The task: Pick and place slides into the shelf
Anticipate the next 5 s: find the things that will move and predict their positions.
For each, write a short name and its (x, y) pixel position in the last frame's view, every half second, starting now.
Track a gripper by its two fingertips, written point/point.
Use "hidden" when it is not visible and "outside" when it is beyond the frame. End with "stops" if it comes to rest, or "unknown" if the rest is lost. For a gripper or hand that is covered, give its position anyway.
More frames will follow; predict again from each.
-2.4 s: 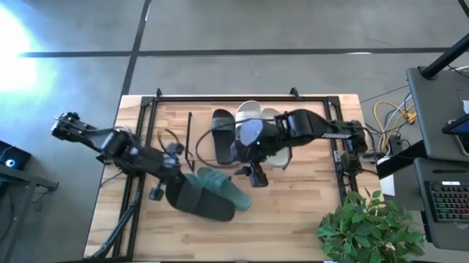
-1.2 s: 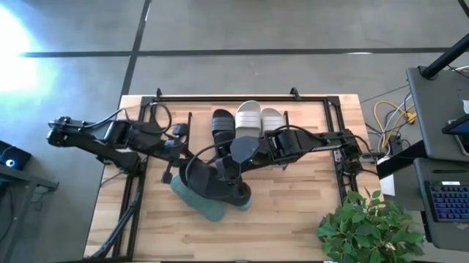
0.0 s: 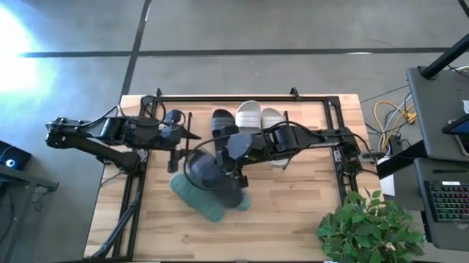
black slide sandal: (216, 179) (208, 149) (202, 129) (201, 124) (202, 128) (203, 131) (202, 135) (202, 135) (202, 135) (211, 137) (215, 134)
black slide sandal: (224, 137) (224, 137) (224, 137) (225, 137) (226, 137) (227, 137) (227, 138) (227, 138) (227, 138) (236, 139) (240, 137)
white slide sandal: (248, 131) (248, 131) (248, 131) (248, 131) (250, 131) (251, 131) (251, 132) (251, 132) (251, 132) (259, 132) (262, 131)
white slide sandal: (275, 137) (275, 137) (275, 137) (276, 137) (277, 138) (279, 138) (279, 138) (279, 138) (279, 138) (285, 138) (288, 137)
black metal shoe rack: (238, 141) (238, 141) (238, 141) (239, 141) (240, 141) (242, 141) (242, 141) (242, 141) (242, 141) (248, 141) (251, 139)
robot's left gripper: (199, 138)/(199, 148) (176, 130)/(176, 142) (166, 127)/(167, 138) (167, 128)/(169, 139) (167, 129)/(169, 139) (172, 131)/(174, 141) (168, 129)/(171, 139) (177, 130)/(180, 138) (187, 122)/(187, 122) (201, 128)/(201, 128) (202, 126)/(202, 126)
robot's right gripper: (215, 160)/(215, 160) (215, 145)/(215, 145) (209, 111)/(210, 110) (207, 115)/(207, 115) (214, 121)/(214, 120) (216, 124)/(216, 123) (212, 130)/(215, 124) (221, 114)/(225, 108) (244, 86)/(245, 86) (246, 91)/(247, 90) (247, 91)/(247, 91)

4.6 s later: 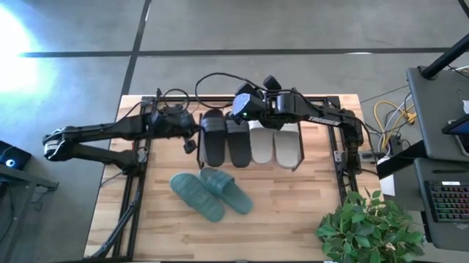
black slide sandal: (214, 137) (216, 133) (221, 129) (226, 126) (225, 126) (225, 126) (227, 127) (232, 128) (236, 130) stops
black slide sandal: (238, 140) (240, 137) (245, 133) (250, 131) (249, 130) (249, 130) (252, 131) (256, 133) (260, 134) stops
white slide sandal: (261, 132) (263, 130) (268, 129) (273, 128) (273, 127) (273, 127) (276, 128) (280, 129) (283, 131) stops
white slide sandal: (287, 138) (288, 137) (293, 137) (298, 137) (297, 136) (297, 136) (299, 136) (304, 137) (308, 139) stops
black metal shoe rack: (250, 141) (251, 139) (256, 137) (261, 135) (260, 135) (260, 134) (263, 135) (267, 136) (271, 138) stops
robot's left gripper: (202, 129)/(202, 129) (202, 123)/(202, 123) (211, 117)/(211, 117) (213, 119)/(213, 119) (205, 115)/(205, 115) (210, 133)/(210, 133) (216, 135)/(216, 135) (216, 131)/(216, 131) (218, 131)/(218, 131) (218, 131)/(218, 131) (216, 135)/(217, 136)
robot's right gripper: (247, 91)/(247, 91) (248, 92)/(248, 92) (250, 94)/(250, 94) (249, 96)/(249, 96) (234, 97)/(234, 97) (223, 108)/(223, 108) (236, 112)/(236, 112) (230, 95)/(230, 94) (221, 109)/(221, 109) (226, 114)/(226, 114) (226, 113)/(226, 113)

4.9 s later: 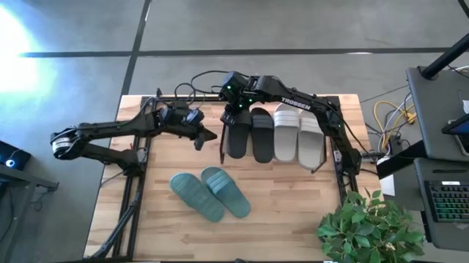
white slide sandal: (286, 131) (286, 131) (286, 131) (288, 131) (289, 131) (289, 133) (289, 137) (289, 142) stops
white slide sandal: (311, 140) (311, 140) (311, 140) (313, 140) (313, 141) (313, 143) (313, 149) (312, 155) stops
robot's left gripper: (216, 135)/(216, 135) (219, 136)/(221, 138) (223, 140)/(225, 140) (226, 138)/(226, 138) (226, 137)/(226, 137) (226, 136)/(226, 137) (224, 137)/(224, 137) (224, 136)/(225, 136) (220, 134)/(220, 135) stops
robot's right gripper: (226, 113)/(226, 113) (226, 113)/(226, 113) (226, 113)/(226, 113) (227, 111)/(227, 111) (227, 114)/(227, 114) (231, 115)/(231, 115) (235, 114)/(235, 114) (232, 104)/(232, 104) (250, 100)/(251, 99) (270, 107)/(270, 107) (273, 139)/(273, 139)

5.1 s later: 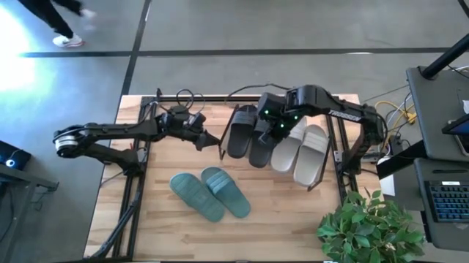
black slide sandal: (242, 131) (243, 131) (243, 131) (243, 131) (242, 131) (232, 127) (222, 126) (212, 125) stops
black slide sandal: (263, 140) (265, 140) (265, 140) (265, 140) (263, 140) (252, 136) (242, 135) (232, 133) (234, 132) (233, 126) (235, 125)
white slide sandal: (289, 142) (290, 143) (290, 143) (290, 143) (289, 143) (278, 141) (267, 138) (256, 136) (259, 135) (258, 123) (259, 120)
white slide sandal: (311, 155) (312, 156) (312, 156) (312, 156) (310, 156) (298, 154) (288, 151) (278, 148) (279, 148) (280, 130) (283, 126)
black metal shoe rack: (276, 147) (277, 147) (277, 147) (277, 147) (276, 147) (265, 144) (254, 142) (244, 140) (246, 140) (246, 131) (247, 129)
robot's left gripper: (220, 140)/(220, 140) (220, 139)/(221, 140) (220, 138)/(222, 141) (225, 140)/(226, 141) (226, 137)/(226, 137) (213, 134)/(213, 135) (199, 133)/(199, 133) (194, 134)/(194, 134) (197, 135)/(198, 135) (198, 137)/(198, 137) (200, 139)/(201, 139)
robot's right gripper: (270, 141)/(270, 141) (275, 137)/(275, 137) (275, 135)/(275, 135) (274, 134)/(277, 131) (274, 133)/(277, 130) (275, 127)/(278, 125) (292, 113)/(292, 113) (316, 134)/(316, 134) (303, 137)/(303, 137) (295, 114)/(295, 114) (295, 98)/(295, 98)

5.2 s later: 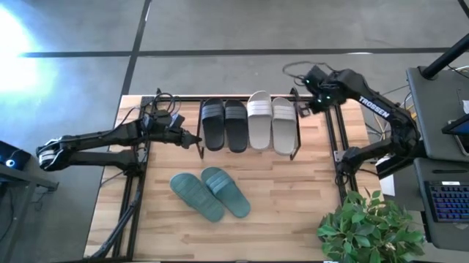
robot's left gripper: (200, 139)/(201, 139) (200, 139)/(201, 139) (200, 139)/(201, 139) (198, 137)/(200, 138) (192, 138)/(198, 142) (183, 150)/(185, 154) (184, 155)/(186, 158) (185, 160)/(186, 163) (182, 189)/(181, 192) (185, 215)/(185, 215) (192, 210)/(192, 210)
robot's right gripper: (310, 109)/(310, 109) (308, 147)/(308, 147) (295, 152)/(295, 152) (295, 155)/(295, 155) (295, 155)/(295, 155) (291, 162)/(291, 162) (295, 165)/(295, 165) (291, 158)/(291, 158) (255, 172)/(255, 172) (254, 170)/(254, 170) (254, 167)/(254, 167)

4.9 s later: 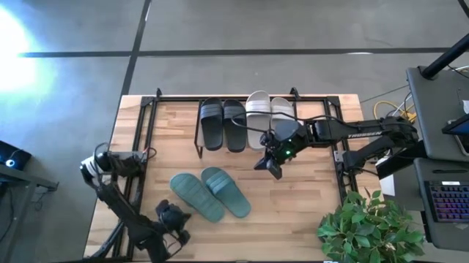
green slide sandal: (197, 197) (197, 190) (202, 188) stops
green slide sandal: (226, 192) (226, 192) (226, 191) (226, 191) (227, 191) (227, 191) (227, 191) (226, 191) (222, 184) (221, 182) (221, 178)
robot's left gripper: (191, 219)/(191, 219) (195, 195)/(195, 195) (193, 176)/(193, 176) (198, 199)/(198, 199) (210, 181)/(210, 181) (202, 203)/(202, 203) (198, 210)/(198, 211) (189, 217)/(192, 225) stops
robot's right gripper: (254, 169)/(254, 169) (254, 164)/(254, 164) (253, 161)/(253, 161) (256, 162)/(256, 162) (256, 162)/(256, 162) (259, 164)/(259, 164) (256, 196)/(256, 195) (231, 192)/(231, 182) (223, 179)/(224, 170) (223, 178)/(221, 169) (218, 171)/(218, 168)

